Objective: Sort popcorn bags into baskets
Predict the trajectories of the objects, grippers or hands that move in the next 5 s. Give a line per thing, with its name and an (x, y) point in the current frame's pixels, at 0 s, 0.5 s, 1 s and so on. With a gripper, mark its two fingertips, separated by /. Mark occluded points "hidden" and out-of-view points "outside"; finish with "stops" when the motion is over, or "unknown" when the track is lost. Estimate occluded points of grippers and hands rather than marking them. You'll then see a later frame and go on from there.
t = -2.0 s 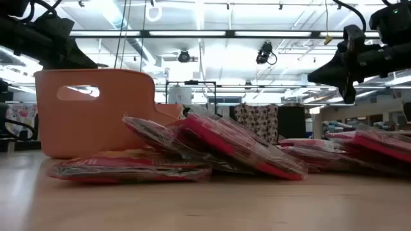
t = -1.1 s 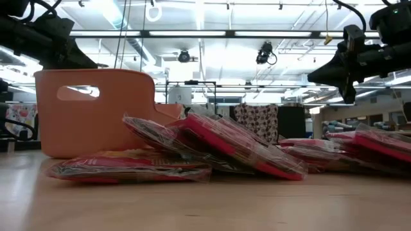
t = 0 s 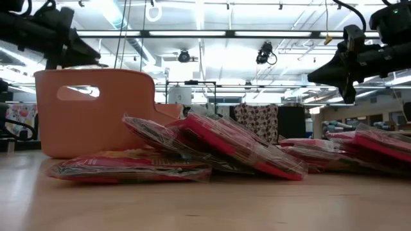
red popcorn bag: (187, 146) (187, 146) (187, 146) (187, 146) (187, 146) (187, 146) (187, 146) (187, 146) (187, 146) (188, 145) (185, 122)
red popcorn bag: (240, 147) (240, 147) (240, 147) (240, 147) (240, 147) (240, 147) (240, 147) (240, 147) (240, 147) (240, 147) (247, 141)
robot's left gripper: (99, 61)/(102, 56) (105, 38)/(106, 31) (128, 37)/(125, 28) (146, 30)/(140, 19) (153, 37)/(147, 28) (160, 43)/(145, 39) (163, 72)/(139, 80) (161, 100)/(129, 118) (165, 120)/(136, 138) (157, 127)/(144, 135) (159, 99)/(158, 100)

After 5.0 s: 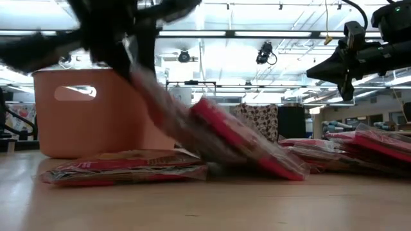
red popcorn bag: (185, 122) (200, 57) (174, 44) (156, 60) (148, 69) (137, 77) (126, 85) (134, 107) hidden hidden hidden
red popcorn bag: (123, 168) (119, 168) (101, 168) stops
red popcorn bag: (247, 141) (256, 133) (231, 158) stops
robot's left gripper: (159, 99)/(158, 100) (178, 25)/(177, 25) (149, 26)/(149, 26) (139, 54)/(139, 54) (136, 54)/(136, 54) (120, 53)/(120, 53) (120, 69)/(119, 69) (128, 86)/(127, 87) (127, 97)/(119, 101) (131, 82)/(121, 88) (173, 33)/(167, 37)

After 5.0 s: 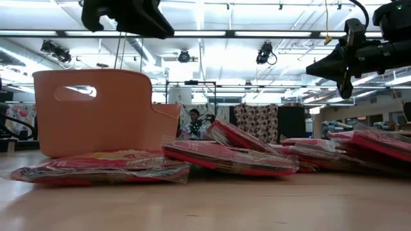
red popcorn bag: (244, 141) (244, 141) (244, 141) (244, 141) (244, 141) (245, 140) (246, 73) (198, 72) (150, 87) hidden hidden
red popcorn bag: (231, 158) (231, 158) (231, 158) (231, 158) (231, 158) (231, 158) (239, 160) (243, 162) stops
robot's left gripper: (173, 33)/(167, 37) (199, 47)/(195, 49) (205, 82)/(198, 87) (213, 104)/(202, 111) (218, 129)/(205, 137) (214, 133)/(213, 134) (219, 66)/(218, 67) (175, 38)/(175, 38) (140, 69)/(140, 69) (125, 84)/(125, 84) (119, 94)/(117, 94)

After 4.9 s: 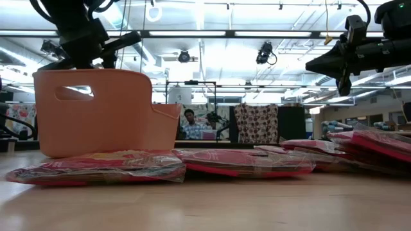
robot's left gripper: (119, 94)/(118, 94) (119, 93)/(117, 94) (121, 93)/(116, 95) (127, 88)/(118, 93) (148, 75)/(140, 82) (176, 41)/(172, 49) (189, 24)/(184, 27) (231, 50)/(226, 55) (239, 53)/(235, 59) (183, 14)/(181, 13) (160, 32)/(157, 30)
robot's right gripper: (305, 66)/(305, 68) (305, 66)/(305, 68) (305, 66)/(305, 68) (305, 66)/(305, 68) (305, 66)/(305, 68) (305, 66)/(305, 68) (305, 65)/(305, 68) (305, 65)/(305, 68) (305, 65)/(305, 67) (305, 58)/(304, 61) (305, 41)/(305, 44)

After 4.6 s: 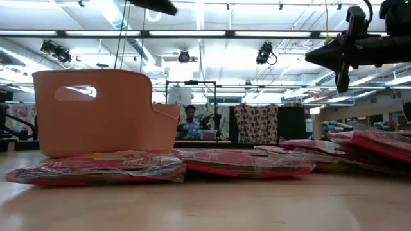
red popcorn bag: (369, 142) (369, 142) (369, 142) (369, 142) (369, 142) (369, 142) (365, 141) (346, 136) (328, 139) (324, 141) (324, 141)
red popcorn bag: (392, 150) (392, 150) (392, 150) (392, 150) (392, 150) (392, 150) (391, 149) (385, 145) (372, 149) (368, 150) (366, 150)
red popcorn bag: (333, 154) (333, 154) (333, 154) (333, 154) (333, 154) (333, 154) (331, 154) (326, 153) (306, 152) (302, 151) (302, 151)
red popcorn bag: (303, 159) (303, 159) (303, 159) (303, 159) (303, 159) (303, 159) (302, 159) (295, 158) (276, 157) (271, 157) (271, 157)
robot's left gripper: (175, 13)/(172, 11) (160, 35)/(158, 33) (154, 8)/(153, 6) (153, 7)/(152, 4) (154, 2)/outside (156, 6)/(156, 3) (158, 8)/(158, 6) (157, 10)/(157, 7) (157, 14)/(157, 11) stops
robot's right gripper: (305, 56)/(304, 59) (307, 34)/(305, 37) (293, 27)/(293, 28) (306, 45)/(306, 46) (353, 57)/(353, 58) outside outside outside (349, 126)/(340, 120) (390, 138)/(370, 124) (393, 160)/(370, 141)

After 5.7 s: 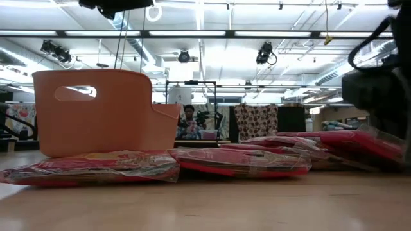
red popcorn bag: (324, 141) (291, 119) (250, 92) (209, 65) (194, 40) (167, 41) (144, 70) (125, 93) hidden hidden hidden
robot's left gripper: (150, 3)/outside (172, 13)/(170, 11) (177, 18)/(175, 14) (179, 27)/(176, 25) (178, 36)/(177, 36) (155, 39)/(155, 40) (121, 76)/(119, 78) (123, 81)/(116, 87) (143, 34)/(135, 31) (156, 28)/(155, 22) (172, 40)/(173, 37)
robot's right gripper: (379, 155)/(377, 154) (319, 97)/(319, 97) (246, 49)/(246, 49) (217, 45)/(217, 45) (203, 16)/(203, 17) (231, 6)/(230, 6) (257, 12)/(255, 16) (263, 8)/(261, 13) (273, 20)/(270, 26) (310, 63)/(302, 68) (406, 121)/(387, 122)

